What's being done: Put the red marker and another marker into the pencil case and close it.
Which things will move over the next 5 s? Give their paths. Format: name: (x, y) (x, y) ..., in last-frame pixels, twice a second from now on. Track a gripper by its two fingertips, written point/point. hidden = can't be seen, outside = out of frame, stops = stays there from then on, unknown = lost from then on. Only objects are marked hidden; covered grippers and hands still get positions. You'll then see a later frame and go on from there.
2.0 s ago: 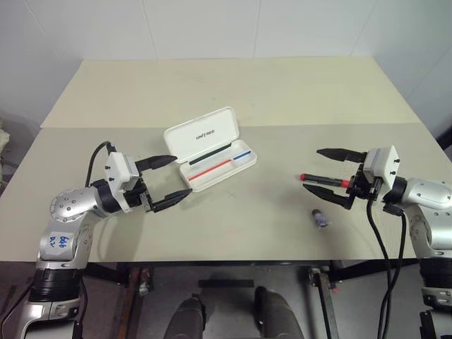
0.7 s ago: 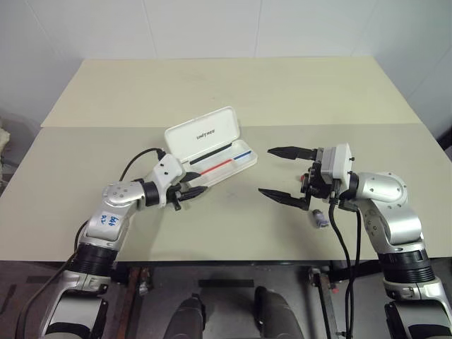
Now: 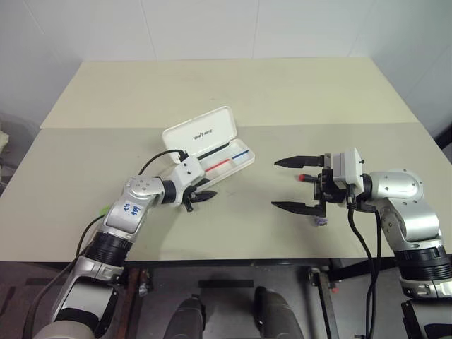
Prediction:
white hinged pencil case: (208, 148) (225, 156) (232, 174) (233, 179) (234, 178) (232, 180) (227, 181) (224, 181) (222, 181) (224, 181) (227, 181)
red-capped black marker: (329, 182) (329, 182) (329, 182) (329, 182) (329, 182) (329, 182) (324, 180) (319, 179) (314, 178) (283, 184) (243, 200)
green highlighter: (123, 202) (123, 202) (123, 202) (123, 202) (123, 202) (123, 202) hidden hidden (112, 210) (114, 208) (116, 206)
small purple-grey stationery item: (320, 218) (320, 218) (320, 218) (320, 218) (320, 218) (320, 218) (316, 216) (314, 214) (312, 213) (313, 214) (316, 215)
left gripper: (210, 180)/(218, 193) (219, 188)/(224, 196) (217, 207)/(220, 213) (216, 211)/(218, 223) (219, 210)/(221, 240) (215, 207)/(216, 239) (204, 184)/(207, 219) (188, 177)/(192, 212) (171, 171)/(178, 206) (164, 176)/(172, 209) (159, 182)/(168, 214)
right gripper: (273, 164)/(270, 203) (277, 158)/(273, 197) (279, 157)/(275, 196) (279, 157)/(274, 196) (278, 158)/(273, 196) (288, 155)/(284, 190) (311, 154)/(304, 180) (307, 162)/(302, 179) (301, 170)/(299, 179) (271, 176)/(269, 186) (231, 191)/(230, 204)

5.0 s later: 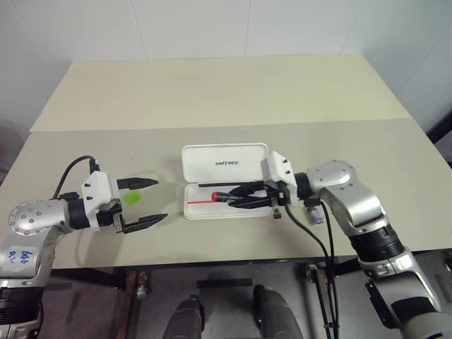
red-capped black marker: (240, 201) (220, 191) (222, 194) stops
green highlighter: (117, 206) (117, 206) (117, 206) (117, 206) (116, 206) (115, 207) (117, 206) (120, 206) (129, 203) (173, 187) (216, 194)
left gripper: (159, 182)/(168, 214) (157, 182)/(169, 213) (159, 181)/(170, 212) (160, 181)/(171, 211) (153, 181)/(165, 210) (111, 188)/(128, 214) (95, 200)/(110, 222) (106, 203)/(118, 221) (118, 204)/(125, 215) (160, 186)/(165, 199) (203, 190)/(208, 203)
right gripper: (229, 192)/(227, 205) (208, 186)/(208, 197) (206, 174)/(208, 208) (228, 148)/(220, 182) (282, 136)/(269, 168) (320, 135)/(303, 165) (297, 152)/(292, 188) (293, 161)/(295, 201) (291, 166)/(293, 205) (290, 170)/(292, 208) (291, 179)/(291, 218)

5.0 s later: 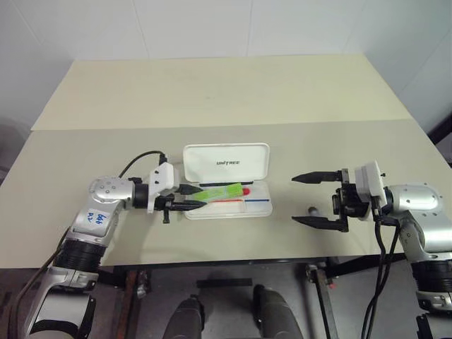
green highlighter: (216, 194) (222, 201) (218, 207) (219, 207) (221, 206) (219, 206) stops
small purple-grey stationery item: (317, 217) (317, 217) (317, 217) (318, 217) (319, 217) (317, 216) (304, 215) (276, 204) (263, 203) (264, 205) (258, 208)
left gripper: (203, 190)/(208, 203) (210, 194)/(213, 209) (205, 192)/(207, 217) (207, 187)/(206, 219) (199, 184)/(198, 217) (187, 177)/(185, 210) (189, 177)/(188, 213) (190, 177)/(190, 212) (185, 183)/(187, 217) stops
right gripper: (291, 179)/(291, 218) (295, 179)/(292, 218) (295, 177)/(292, 215) (299, 179)/(286, 208) (310, 195)/(287, 212) (320, 206)/(297, 216) (302, 208)/(295, 212) (269, 198)/(266, 205) (254, 197)/(252, 206) (254, 198)/(253, 210) (249, 184)/(250, 217)

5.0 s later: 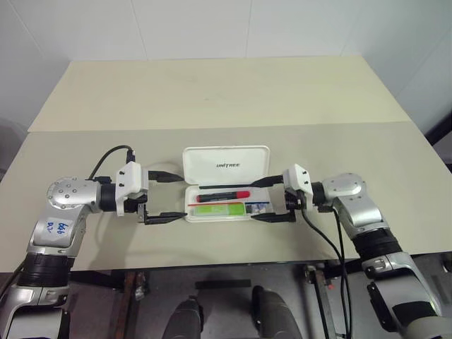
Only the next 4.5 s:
white hinged pencil case: (227, 184) (227, 184) (227, 184) (227, 184) (229, 188) (232, 197) (233, 201) stops
left gripper: (184, 179)/(188, 214) (172, 180)/(177, 206) (165, 180)/(166, 183) (174, 160)/(176, 163) (195, 151)/(196, 154) (215, 168)/(215, 171) (221, 193)/(221, 196) (226, 191)/(226, 194) (205, 178)/(209, 192) (177, 175)/(188, 206)
right gripper: (249, 184)/(250, 217) (290, 171)/(288, 203) (299, 162)/(294, 195) (295, 160)/(290, 193) (294, 160)/(287, 194) (292, 158)/(285, 193) (294, 160)/(285, 195) (295, 162)/(285, 195) (297, 161)/(286, 193) (302, 160)/(289, 191)

